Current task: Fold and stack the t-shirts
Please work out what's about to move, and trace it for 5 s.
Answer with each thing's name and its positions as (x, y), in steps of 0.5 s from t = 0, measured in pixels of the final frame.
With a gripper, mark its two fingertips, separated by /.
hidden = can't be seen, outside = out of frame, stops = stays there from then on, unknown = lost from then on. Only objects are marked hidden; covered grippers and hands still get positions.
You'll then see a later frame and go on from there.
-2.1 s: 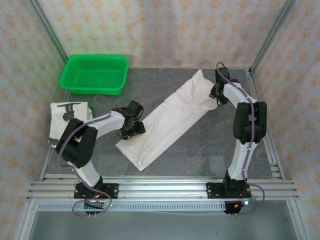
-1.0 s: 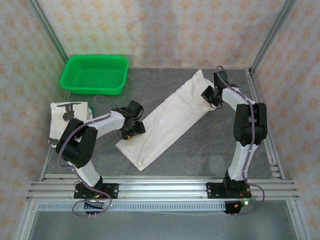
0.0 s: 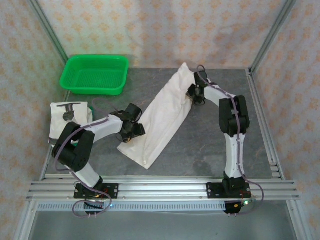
plain white t-shirt: (161, 118) (160, 115) (160, 113) (160, 113) (162, 113) (167, 112) stops
robot's left gripper: (131, 138)/(142, 134) (136, 145)/(148, 142) (127, 137)/(141, 133) (127, 155)/(137, 152) (131, 158)/(139, 157) (131, 158)/(144, 155) (139, 158)/(147, 156) (145, 161)/(152, 159) stops
robot's right gripper: (189, 95)/(192, 97) (177, 79)/(182, 83) (186, 85)/(196, 91) (167, 129)/(173, 132) (173, 129)/(176, 131) (177, 116)/(186, 121) (181, 130)/(192, 136) (181, 152)/(190, 156) (187, 158)/(189, 159) (185, 156)/(189, 158) (180, 153)/(183, 155)

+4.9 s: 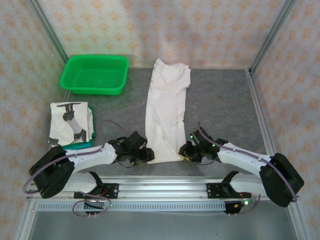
plain white t-shirt: (167, 112) (167, 112) (167, 112) (167, 112) (167, 112) (168, 110) (170, 107) (170, 103) (170, 100) (171, 98) (171, 97)
robot's left gripper: (146, 159)/(153, 157) (146, 160)/(153, 158) (147, 160)/(149, 159) (148, 159)/(152, 158) (150, 159)/(150, 159) (151, 155)/(151, 155) (150, 150)/(150, 150) (152, 123)/(152, 123) (155, 107)/(155, 107) (153, 106)/(153, 106) (156, 101)/(156, 101)
robot's right gripper: (180, 153)/(184, 156) (181, 155)/(184, 157) (182, 157)/(182, 157) (182, 157)/(182, 157) (182, 157)/(182, 157) (184, 153)/(184, 153) (185, 155)/(185, 155) (185, 124)/(185, 124) (184, 105)/(184, 105) (182, 105)/(183, 105) (183, 102)/(183, 102)

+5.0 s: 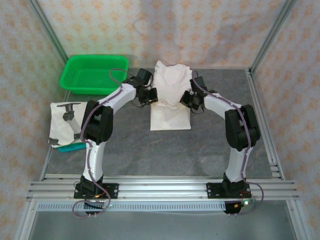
plain white t-shirt: (171, 97) (171, 97) (171, 97) (171, 97) (171, 97) (171, 97) (171, 106) (170, 121) stops
robot's left gripper: (156, 101)/(156, 101) (157, 100)/(157, 100) (152, 103)/(158, 101) (147, 100)/(158, 94) (157, 101)/(163, 98) (156, 98)/(162, 95) (153, 112)/(159, 109) (151, 125)/(157, 122) (157, 120)/(157, 120) stops
robot's right gripper: (183, 102)/(183, 102) (184, 99)/(185, 100) (182, 94)/(190, 99) (173, 98)/(180, 101) (174, 93)/(178, 96) (175, 93)/(181, 96) (179, 105)/(184, 108) (179, 121)/(186, 124) (164, 120)/(167, 121) (173, 120)/(175, 122) (191, 119)/(195, 122)

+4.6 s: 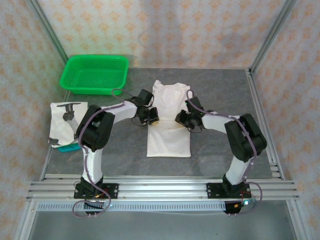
robot's left gripper: (157, 121)/(157, 121) (154, 121)/(156, 120) (141, 117)/(154, 112) (127, 151)/(142, 144) (130, 153)/(145, 146) (132, 155)/(148, 148) (140, 154)/(151, 148) (141, 155)/(147, 152) (143, 154)/(148, 151) (145, 152)/(146, 151) (145, 152)/(145, 152)
robot's right gripper: (177, 120)/(180, 121) (190, 118)/(195, 121) (183, 138)/(194, 144) (177, 152)/(193, 159) (179, 152)/(187, 156) (179, 152)/(187, 156) (182, 154)/(182, 154) stops

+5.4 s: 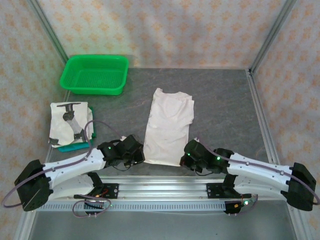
plain white t-shirt: (169, 128) (171, 123) (171, 119) (172, 116) (173, 113) (173, 111) stops
robot's left gripper: (143, 158)/(143, 158) (144, 149)/(144, 149) (150, 120)/(150, 120) (155, 102)/(155, 102) (157, 96)/(157, 96) (157, 96)/(157, 96) (150, 97)/(161, 94) (148, 99)/(158, 96) (152, 107)/(155, 106) (150, 108)/(158, 105) (138, 100)/(153, 96)
robot's right gripper: (182, 163)/(182, 163) (182, 154)/(182, 154) (188, 127)/(188, 127) (191, 110)/(191, 110) (191, 101)/(191, 101) (187, 98)/(187, 98) (184, 91)/(194, 95) (182, 90)/(188, 93) (167, 94)/(172, 96) (174, 86)/(182, 90) (182, 99)/(192, 102)

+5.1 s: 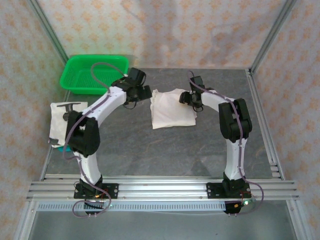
stack of folded t-shirts with printed top: (71, 126) (71, 126) (74, 125) (85, 118) (98, 113) (101, 112) stops
robot's left gripper: (131, 99)/(147, 94) (73, 114)/(86, 102) (65, 132)/(70, 118) (78, 124)/(83, 110) (92, 119)/(96, 105) (93, 118)/(101, 102) (123, 100)/(140, 93) (145, 114)/(159, 110) (148, 117)/(162, 113) (152, 116)/(160, 114) (160, 114)/(161, 114)
robot's right gripper: (182, 101)/(191, 103) (180, 104)/(189, 106) (181, 108)/(190, 110) (181, 108)/(190, 111) (181, 109)/(191, 111) (181, 103)/(191, 106) (188, 104)/(198, 108) (183, 114)/(192, 117) (185, 115)/(185, 115) stops

